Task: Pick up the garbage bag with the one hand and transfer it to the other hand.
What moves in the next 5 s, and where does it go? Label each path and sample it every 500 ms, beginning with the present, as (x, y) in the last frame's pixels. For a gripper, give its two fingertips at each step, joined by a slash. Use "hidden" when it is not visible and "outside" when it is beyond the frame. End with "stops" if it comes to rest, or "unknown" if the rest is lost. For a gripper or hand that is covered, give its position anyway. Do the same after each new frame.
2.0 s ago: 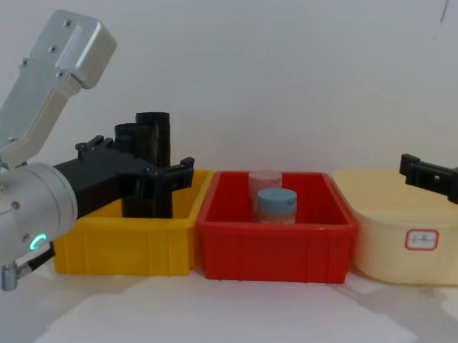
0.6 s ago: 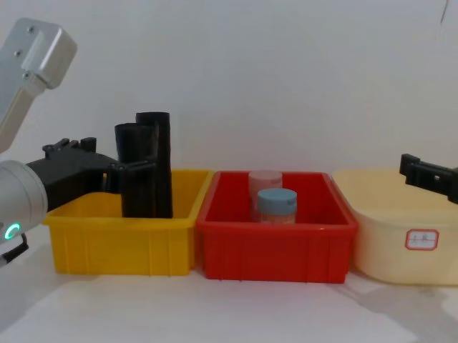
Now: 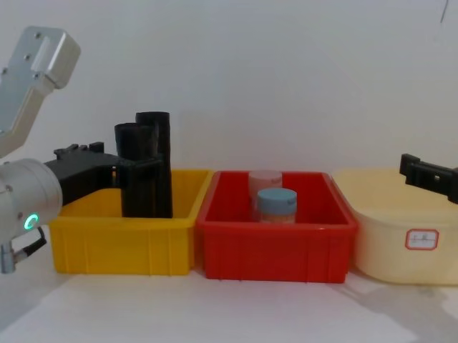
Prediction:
black garbage bag roll: (138, 187) (138, 187) (138, 187) (138, 186) (147, 174) (192, 132) (277, 93) (346, 88) (371, 99) (388, 100) (397, 93)
robot's left gripper: (103, 145)/(159, 158) (109, 145)/(163, 155) (115, 143)/(169, 151) (121, 145)/(163, 151) (133, 136)/(159, 139) (182, 85)/(207, 88) (278, 44)/(305, 46) (342, 43)/(371, 43) (364, 57)/(393, 57) (383, 55)/(413, 56) (391, 44)/(422, 45)

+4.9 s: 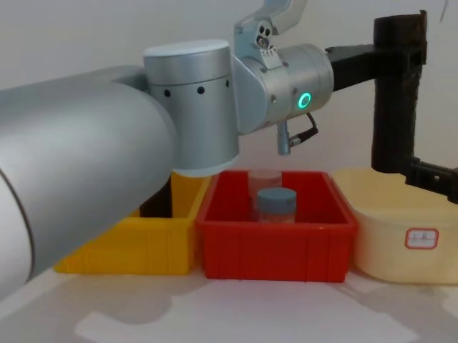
black garbage bag roll: (396, 94) (399, 92) (402, 93) (403, 94) (404, 94) (401, 94) (403, 89) (414, 87) (430, 89) hidden hidden
robot's left gripper: (391, 45)/(422, 46) (396, 42)/(427, 43) (400, 42)/(432, 44) (401, 42)/(433, 44) (401, 43)/(434, 44) (401, 42)/(434, 44) (401, 42)/(434, 43) (387, 42)/(450, 45) (384, 41)/(453, 45) (384, 42)/(453, 45) (371, 41)/(438, 45)
robot's right gripper: (402, 163)/outside (402, 163)/outside (400, 160)/outside (385, 148)/(447, 137) (360, 139)/(418, 128) (352, 133)/(394, 125) (356, 126)/(386, 120) (367, 121)/(397, 115) (413, 126)/(442, 121) (456, 132)/outside (429, 126)/outside

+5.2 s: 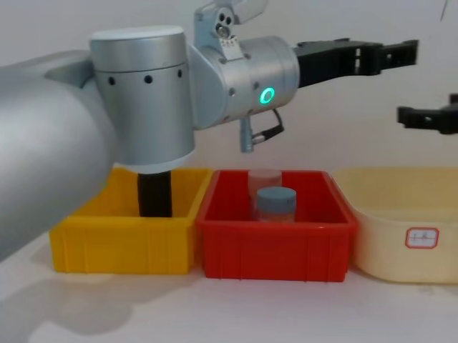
robot's left gripper: (347, 42)/(412, 47) (269, 50)/(329, 55) (188, 67)/(244, 73) (153, 76)/(209, 82) (143, 78)/(199, 85) (140, 79)/(196, 85) stops
robot's right gripper: (398, 114)/(449, 99) (328, 77)/(375, 58) (281, 107)/(325, 88) (254, 153)/(297, 136) (242, 170)/(284, 154) (240, 172)/(281, 155) (247, 182)/(286, 162) (248, 191)/(285, 168) (242, 200)/(277, 176) (243, 209)/(277, 183) (248, 212)/(279, 189)

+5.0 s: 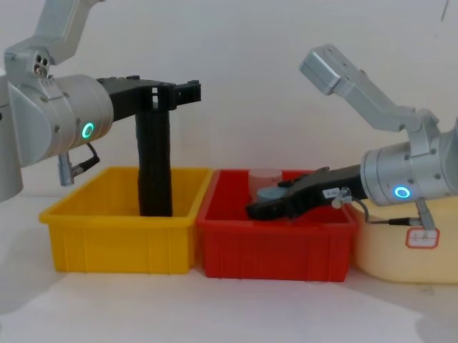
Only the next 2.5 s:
small jar with blue lid: (276, 222) (275, 216) (289, 179) (333, 131) (386, 158) (415, 226)
robot's right gripper: (248, 212)/(279, 189) (255, 208)/(278, 190) (263, 167)/(288, 149) (316, 108)/(343, 90) (364, 139)/(393, 119) (382, 171)/(423, 140)

